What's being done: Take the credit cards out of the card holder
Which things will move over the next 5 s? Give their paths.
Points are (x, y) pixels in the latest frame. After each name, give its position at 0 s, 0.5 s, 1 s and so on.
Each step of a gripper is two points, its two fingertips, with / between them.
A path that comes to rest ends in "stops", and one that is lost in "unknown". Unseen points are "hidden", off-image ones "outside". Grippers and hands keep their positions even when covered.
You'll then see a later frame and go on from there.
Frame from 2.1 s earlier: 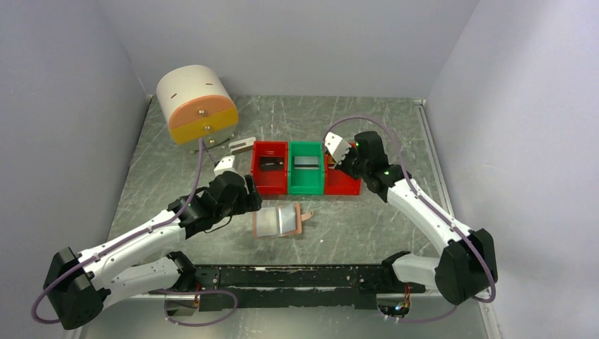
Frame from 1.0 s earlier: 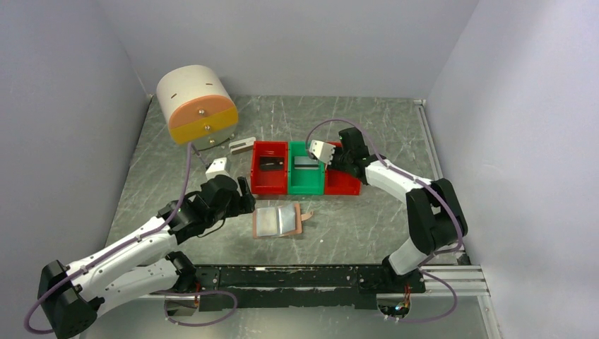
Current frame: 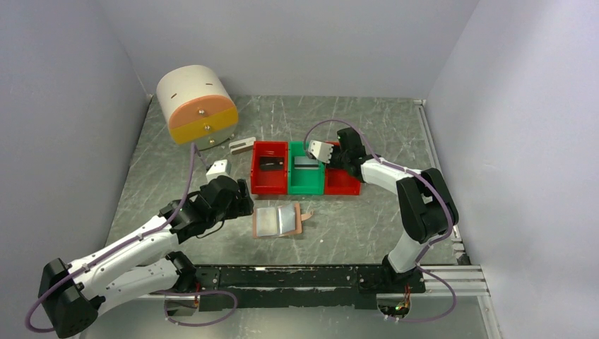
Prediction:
robot's left gripper: (229, 206)/(252, 202) (228, 206)/(252, 203) (229, 208)/(253, 204) (229, 208)/(253, 205) (230, 207)/(254, 204) (229, 206)/(252, 200) (219, 203)/(241, 193) (210, 207)/(231, 194) (205, 208)/(225, 195) stops
robot's right gripper: (339, 159)/(340, 154) (341, 161)/(343, 154) (340, 165)/(343, 154) (338, 163)/(343, 152) (339, 143)/(356, 141) (299, 193)/(311, 192) (272, 220)/(287, 217) (261, 222)/(282, 216) (261, 226)/(283, 219) (263, 225)/(279, 220) (266, 222)/(277, 220)

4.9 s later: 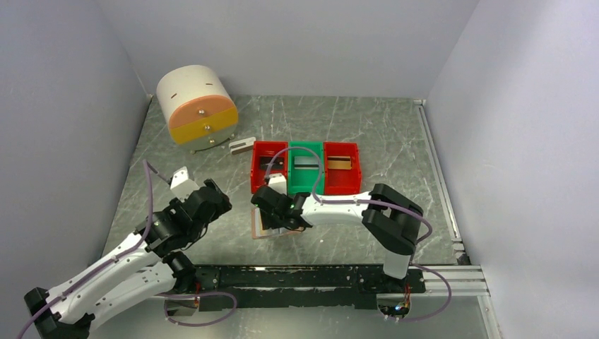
robot's left gripper: (205, 209)/(227, 196) (220, 206)/(244, 197) (248, 206)/(267, 198) (263, 209)/(278, 204) (268, 214)/(280, 207) (276, 213)/(283, 209) (281, 211)/(288, 207) (286, 222)/(294, 219) (281, 214)/(289, 212) (264, 206)/(275, 203) (261, 216)/(270, 213)
robot's right gripper: (265, 223)/(277, 220) (269, 220)/(277, 221) (270, 221)/(278, 223) (272, 222)/(278, 224) (274, 223)/(280, 225) (276, 223)/(284, 226) (289, 218)/(299, 222) (304, 209)/(312, 212) (299, 206)/(305, 208) (286, 214)/(293, 215) (276, 220)/(283, 221)

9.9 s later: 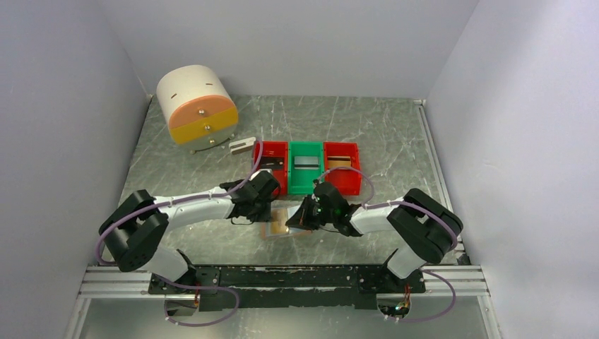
gold credit card: (279, 222) (282, 221) (285, 221) (286, 221) (286, 221) (287, 221) (291, 221) (293, 221) (293, 220) (297, 220) (299, 218)
robot's right gripper: (287, 223)/(287, 224) (290, 222)/(291, 222) (294, 222)/(294, 222) (295, 223)/(295, 223) (294, 223)/(294, 223) (295, 223)/(295, 223) (299, 221)/(300, 221) (298, 222)/(301, 223) (297, 217)/(297, 218) stops

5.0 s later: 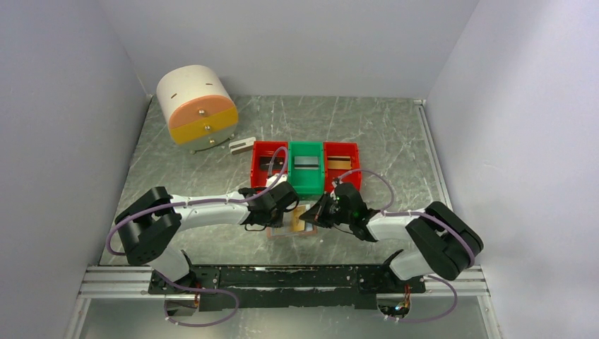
gold credit card: (299, 218) (303, 213) (316, 193) hidden hidden hidden hidden hidden (339, 163) stops
robot's left gripper: (272, 221)/(279, 222) (267, 218)/(283, 220) (250, 207)/(273, 206) (240, 202)/(265, 197) (238, 204)/(264, 199) (234, 204)/(260, 198) (229, 205)/(255, 199) stops
robot's right gripper: (301, 217)/(301, 217) (305, 214)/(305, 214) (316, 191)/(316, 191) (336, 168)/(336, 168) (340, 164)/(340, 164) (340, 165)/(340, 165) (336, 162)/(336, 161) (338, 167)/(338, 162) (338, 163)/(340, 155) (335, 149)/(349, 147) (342, 175)/(345, 175)

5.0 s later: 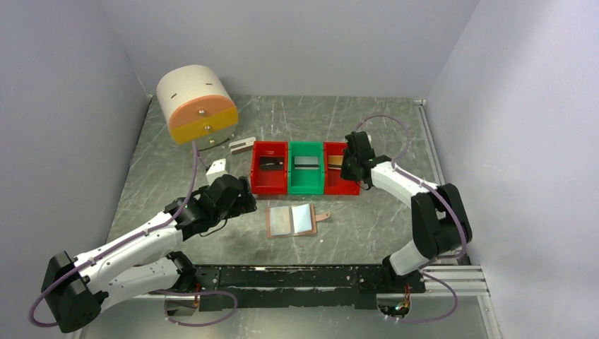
robot's left gripper: (228, 206)/(254, 199) (227, 205)/(253, 198) (227, 205)/(252, 198) (227, 206)/(253, 198) (226, 206)/(252, 197) (225, 206)/(250, 196) (221, 205)/(246, 194) (220, 207)/(245, 196) (220, 207)/(245, 196) (226, 207)/(251, 198) (260, 207)/(282, 203)
robot's right gripper: (342, 175)/(344, 176) (339, 178)/(342, 178) (340, 170)/(342, 170) (338, 162)/(345, 163) (311, 180)/(324, 180) (292, 208)/(308, 206) (277, 221)/(294, 217) (277, 222)/(291, 218) (283, 218)/(284, 218) (285, 217)/(285, 217) (289, 218)/(290, 218)

